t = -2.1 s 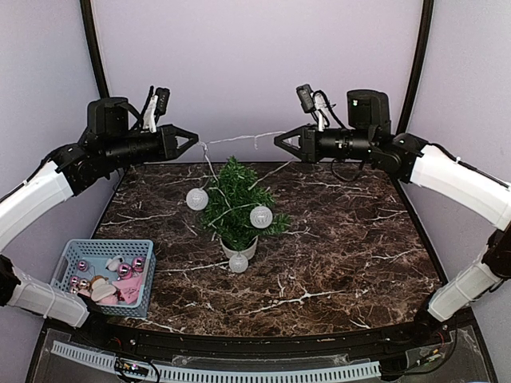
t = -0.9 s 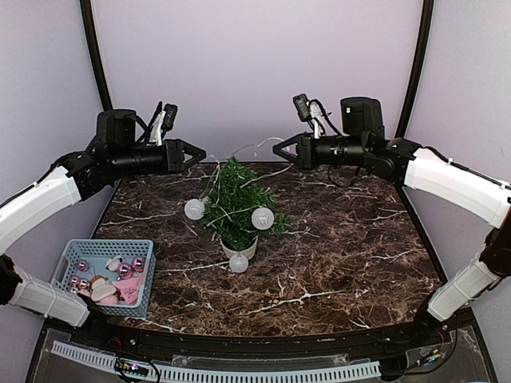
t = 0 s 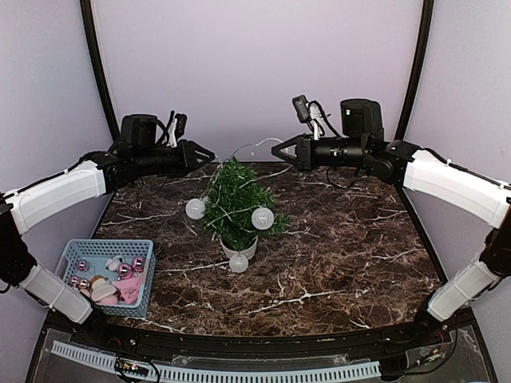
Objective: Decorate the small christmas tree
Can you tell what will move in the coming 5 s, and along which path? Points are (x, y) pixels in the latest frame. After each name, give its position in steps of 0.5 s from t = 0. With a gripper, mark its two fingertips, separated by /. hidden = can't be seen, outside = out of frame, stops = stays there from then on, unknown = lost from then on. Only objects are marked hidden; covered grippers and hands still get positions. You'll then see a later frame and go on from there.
string lights with white balls: (228, 201) (228, 200) (228, 199) (223, 190) (224, 188) (228, 181) (219, 192) (215, 194) (220, 178) (231, 164) (232, 169)
left gripper: (215, 155)/(215, 158) (220, 150)/(220, 153) (212, 141)/(212, 144) (191, 125)/(191, 128) (179, 126)/(179, 129) (179, 134)/(179, 137) (185, 136)/(185, 139) (186, 136)/(186, 139) (186, 136)/(186, 139) (189, 142)/(189, 145) (198, 150)/(198, 153)
right gripper: (271, 149)/(271, 152) (271, 149)/(271, 152) (271, 150)/(271, 153) (289, 148)/(289, 152) (300, 143)/(300, 146) (305, 108)/(305, 112) (264, 120)/(264, 125) (229, 116)/(229, 122) (230, 83)/(230, 90) (286, 55)/(286, 59) (310, 84)/(310, 88)

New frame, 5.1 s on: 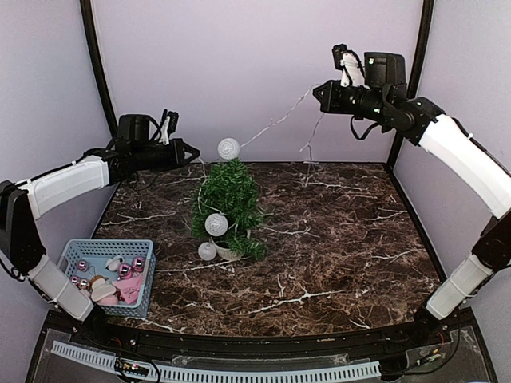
string lights with white balls: (232, 171) (232, 172) (230, 174) (229, 175) (231, 173) (235, 170) (242, 174) (243, 181) (241, 194) (240, 199) (238, 203)
left gripper: (200, 152)/(200, 155) (207, 151)/(207, 154) (210, 150)/(210, 153) (203, 142)/(203, 145) (203, 150)/(203, 154) (209, 170)/(209, 173) (213, 182)/(212, 186) stops
right gripper: (313, 90)/(313, 94) (304, 100)/(304, 103) (294, 109)/(294, 112) (291, 113)/(291, 116) (304, 109)/(304, 112) (324, 102)/(324, 106) (335, 97)/(335, 100) (335, 105)/(335, 108) (315, 128)/(315, 133) (303, 137)/(303, 142) (298, 142)/(298, 148)

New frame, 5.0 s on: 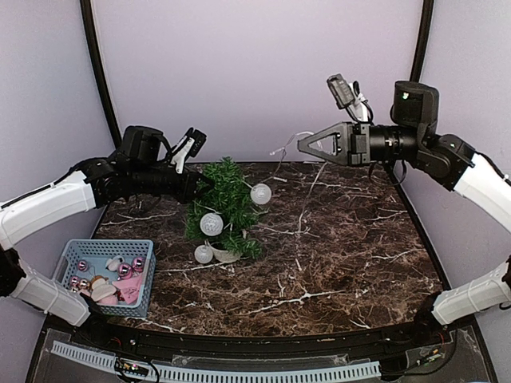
string lights with white balls: (238, 203) (232, 218) (235, 214) (239, 211) (242, 208) (241, 209) (221, 219) (207, 226) (207, 226) (209, 226) (211, 220)
left gripper: (215, 182)/(214, 186) (214, 184)/(214, 188) (233, 207)/(234, 211) (252, 230)/(254, 235) (270, 252)/(273, 256) (259, 235)/(259, 238) (193, 216)/(192, 219) (128, 193)/(128, 196) (132, 194)/(132, 197) (136, 185)/(136, 188) (161, 152)/(161, 155)
right gripper: (298, 143)/(298, 148) (286, 162)/(286, 167) (281, 154)/(281, 159) (277, 146)/(277, 151) (273, 138)/(272, 143) (274, 138)/(273, 142) (272, 150)/(271, 155) (266, 160)/(263, 164) (259, 162)/(256, 166) (253, 155)/(250, 160) (228, 145)/(227, 149)

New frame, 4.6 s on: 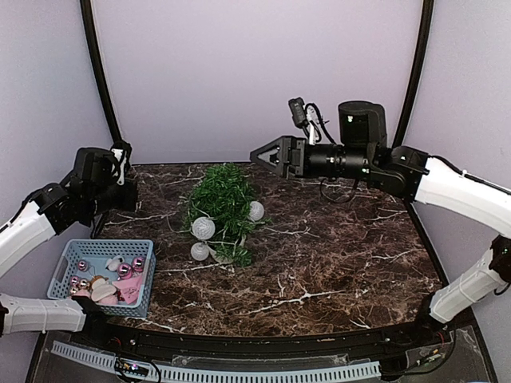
string lights with white balls: (210, 226) (212, 220) (215, 218) (217, 217) (220, 216) (223, 217) (224, 220) (223, 225) (222, 229) stops
left gripper: (137, 183)/(137, 186) (170, 147)/(170, 150) (206, 130)/(206, 134) (224, 126)/(224, 129) (225, 129)/(232, 136) (206, 141)/(222, 154) (198, 172)/(211, 184) (201, 181)/(208, 188) (204, 189)/(204, 192) stops
right gripper: (252, 153)/(249, 158) (224, 145)/(223, 150) (223, 142)/(222, 146) (235, 140)/(233, 145) (239, 143)/(237, 148) (257, 146)/(257, 149) (279, 176)/(280, 180) (269, 209)/(270, 212) (257, 240)/(259, 244) (244, 244)/(246, 248) (231, 248)/(233, 252)

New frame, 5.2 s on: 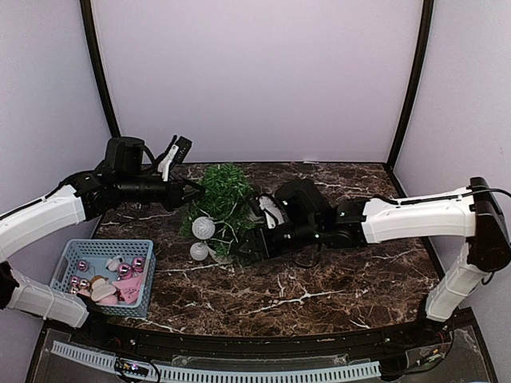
left gripper: (205, 189)/(205, 192) (205, 189)/(205, 192) (205, 188)/(205, 192) (205, 188)/(205, 191) (205, 188)/(205, 191) (186, 199)/(189, 203) (167, 210)/(171, 216) (147, 221)/(154, 228) (130, 234)/(139, 241) (118, 251)/(128, 256) (113, 258)/(122, 261)
right gripper: (230, 250)/(232, 254) (236, 249)/(238, 253) (232, 240)/(234, 244) (235, 237)/(236, 242) (237, 234)/(239, 239) (252, 223)/(253, 229) (267, 213)/(268, 217) (282, 202)/(282, 206) (291, 198)/(291, 202) (287, 206)/(286, 210) (284, 210)/(283, 214)

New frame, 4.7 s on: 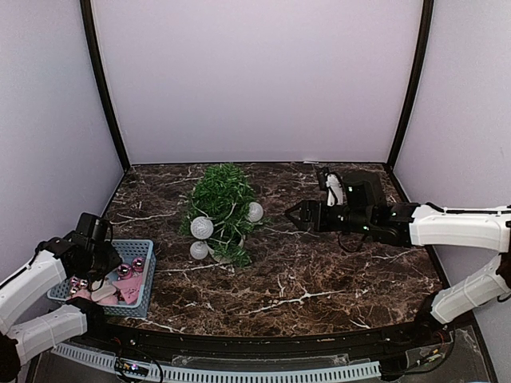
white cotton boll ornament: hidden hidden (117, 262) (119, 261) (120, 261) (120, 261) (118, 257) (114, 239) (108, 177) (114, 114) (163, 101)
left gripper: (113, 259)/(122, 263) (113, 258)/(121, 260) (114, 255)/(119, 256) (104, 213)/(107, 215) (106, 226)/(115, 234) (114, 253)/(123, 258) (116, 254)/(121, 256) (110, 236)/(113, 238) (98, 178)/(100, 181) (104, 116)/(105, 119) (153, 101)/(153, 104)
right gripper: (285, 211)/(284, 215) (283, 210)/(283, 214) (282, 209)/(281, 213) (282, 192)/(280, 196) (281, 191)/(280, 195) (282, 194)/(281, 198) (282, 194)/(281, 198) (282, 191)/(282, 195) (270, 176)/(269, 180) (236, 152)/(234, 158) (223, 141)/(221, 147)

